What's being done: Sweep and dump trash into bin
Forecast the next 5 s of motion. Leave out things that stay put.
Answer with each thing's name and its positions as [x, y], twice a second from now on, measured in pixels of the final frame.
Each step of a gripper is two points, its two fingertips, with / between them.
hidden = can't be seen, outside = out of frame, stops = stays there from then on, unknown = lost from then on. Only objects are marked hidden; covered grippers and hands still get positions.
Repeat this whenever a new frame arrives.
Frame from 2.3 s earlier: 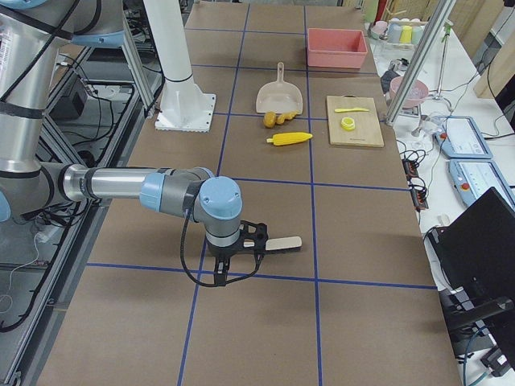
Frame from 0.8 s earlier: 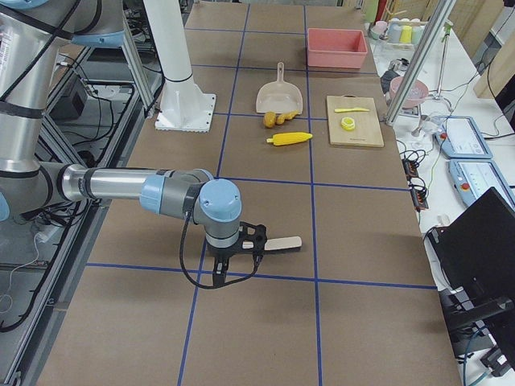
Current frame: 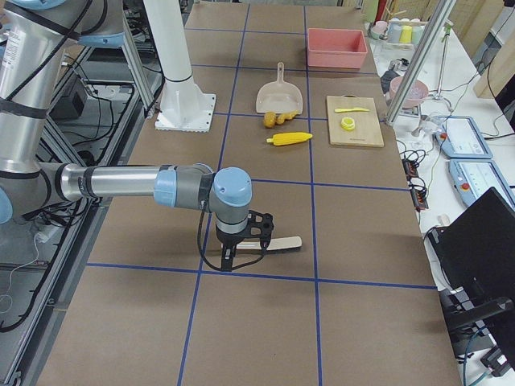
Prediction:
beige hand brush with black bristles: [266, 245] [266, 245] [266, 245] [266, 245] [266, 245] [266, 245] [266, 243] [267, 237] [267, 231] [268, 220] [270, 197]
robot's left gripper: outside/[276, 2] outside/[276, 2] outside/[278, 2] [290, 4]/[286, 10] [307, 22]/[297, 26] [307, 34]/[294, 36] [301, 44]/[286, 46] [296, 51]/[279, 51] [295, 53]/[277, 52] [290, 56]/[273, 54] [286, 57]/[269, 55]
robot's right gripper: [233, 239]/[229, 267] [234, 233]/[231, 260] [236, 230]/[232, 255] [238, 233]/[234, 257] [238, 229]/[235, 252] [237, 237]/[235, 260] [237, 237]/[236, 259] [235, 241]/[235, 256] [233, 244]/[233, 251] [236, 221]/[237, 227] [245, 193]/[246, 199]

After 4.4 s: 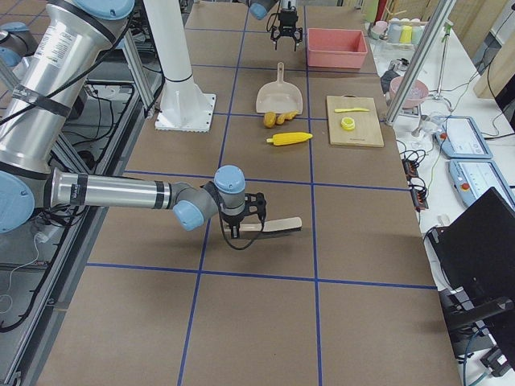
beige hand brush with black bristles: [267, 226] [270, 203] [272, 180] [274, 157] [271, 145] [269, 135] [268, 129] [268, 128] [271, 130] [270, 128] [268, 122]
yellow corn cob: [290, 138] [290, 138] [290, 138] [290, 138] [289, 131] [289, 125] [288, 124] [287, 124] [288, 123] [287, 123] [288, 117]
robot's left gripper: [292, 55]/[275, 54] [285, 57]/[268, 54] [286, 60]/[269, 58] [290, 70]/[274, 68] [290, 81]/[274, 80] [288, 84]/[272, 82] [288, 85]/[272, 84] [288, 86]/[272, 85] [286, 88]/[270, 87] stops
robot's right gripper: [235, 228]/[236, 235] [242, 200]/[244, 206] [249, 176]/[250, 181] [248, 157]/[249, 162] [246, 143]/[247, 148] [243, 135]/[244, 139] [244, 127]/[244, 131] [243, 128]/[244, 132] [247, 130]/[248, 134] [245, 130]/[246, 133] [241, 120]/[242, 124]

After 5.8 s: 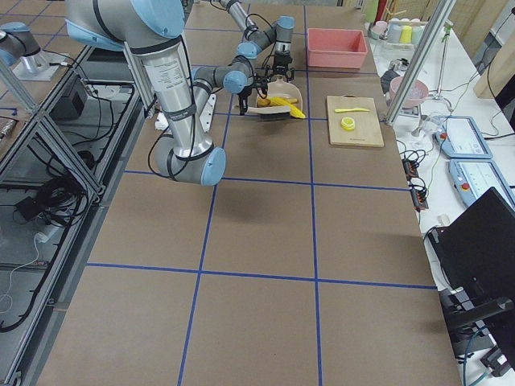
beige hand brush with black bristles: [266, 112] [268, 115] [266, 117] [264, 114] [264, 105] [263, 98] [262, 100] [261, 102] [261, 105] [262, 107] [262, 110]
robot's right gripper: [241, 112]/[242, 116] [243, 116]/[244, 120] [239, 116]/[240, 120] [240, 115]/[241, 119] [240, 106]/[241, 110] [239, 99]/[240, 103] [238, 101]/[239, 105] [237, 104]/[238, 108] [236, 104]/[237, 108] [237, 109]/[238, 112] [238, 110]/[239, 114]

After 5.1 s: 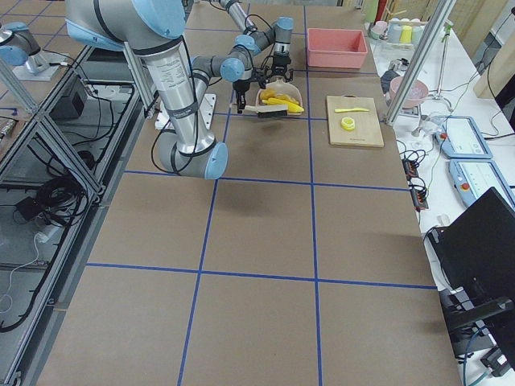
beige hand brush with black bristles: [262, 110] [273, 131] [283, 152] [282, 186] [276, 212] [272, 223] [272, 224] [271, 225] [270, 226] stops
beige dustpan: [279, 95] [279, 95] [279, 95] [279, 95] [281, 94] [282, 92] [283, 88] [284, 84] [302, 64] [322, 44] [338, 26]
yellow corn cob: [284, 105] [284, 105] [283, 105] [283, 105] [285, 104] [288, 100] [289, 95] [290, 90] [309, 67] [329, 43] [345, 23]
brown toy potato: [267, 95] [267, 95] [267, 95] [267, 95] [267, 95] [268, 94] [269, 90] [270, 85] [289, 66] [308, 47] [326, 29]
tan toy ginger root: [282, 98] [282, 98] [282, 98] [282, 98] [280, 97] [278, 93] [278, 89] [278, 84] [296, 64] [314, 43] [330, 25]
robot's left gripper: [282, 92]/[267, 91] [282, 92]/[267, 91] [281, 93]/[269, 92] [282, 92]/[270, 91] [281, 92]/[273, 92] [280, 92]/[274, 92] [280, 91]/[274, 91] [283, 85]/[277, 85] [298, 70]/[292, 70] [321, 48]/[315, 50] [322, 36]/[318, 38]
robot's right gripper: [239, 111]/[239, 114] [250, 120]/[251, 124] [257, 146]/[257, 151] [255, 179]/[254, 184] [244, 210]/[243, 216] [241, 217]/[240, 223] [241, 218]/[240, 224] [241, 218]/[240, 224] [241, 218]/[240, 224] [241, 218]/[239, 226] [242, 209]/[239, 229]

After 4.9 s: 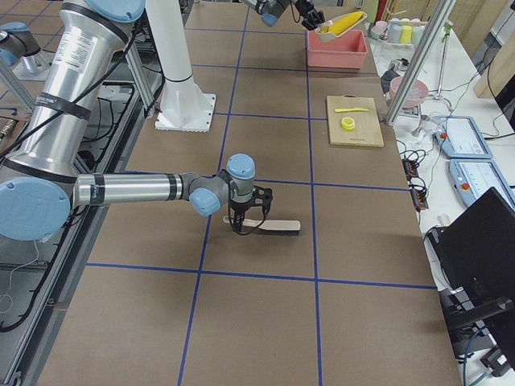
beige dustpan: [338, 27] [337, 24] [333, 22] [330, 20] [327, 18] [327, 16] [328, 14] [328, 13] [326, 13] [324, 12] [315, 24]
yellow corn cob: [345, 23] [345, 21] hidden hidden hidden hidden [327, 45] stops
tan toy ginger root: [330, 25] [333, 22] hidden hidden hidden hidden [332, 39] hidden hidden hidden hidden
robot's left gripper: [323, 37]/[319, 40] [321, 34]/[318, 35] [310, 37]/[309, 37] [308, 31]/[308, 29] [306, 26]/[307, 23] [307, 21]/[310, 18] [307, 20]/[310, 16] [305, 20]/[308, 17] [303, 20]/[305, 17] [305, 20]/[303, 19] [306, 24]/[301, 24]
robot's right gripper: [242, 210]/[239, 230] [240, 204]/[235, 226] [225, 224]/[221, 249] [223, 245]/[219, 274] [228, 252]/[224, 282] [227, 257]/[223, 286] [226, 257]/[221, 287] stops

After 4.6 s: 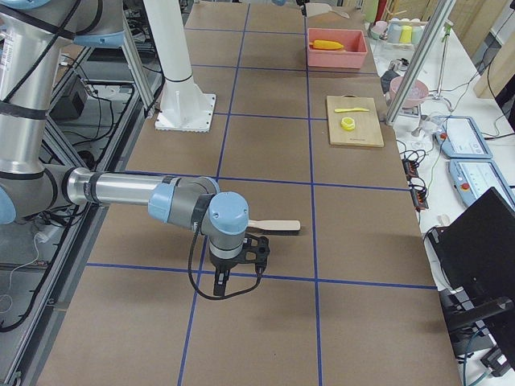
beige dustpan: [323, 12] [311, 29] [299, 47] [286, 64] [284, 74] [283, 83] [278, 87] [273, 90] stops
robot's left gripper: [305, 21]/[303, 19] [307, 27]/[301, 28] [298, 47]/[293, 48] [288, 63]/[282, 64] [284, 75]/[279, 75] [284, 77]/[278, 77] [278, 81]/[273, 81] [273, 85]/[267, 84] stops

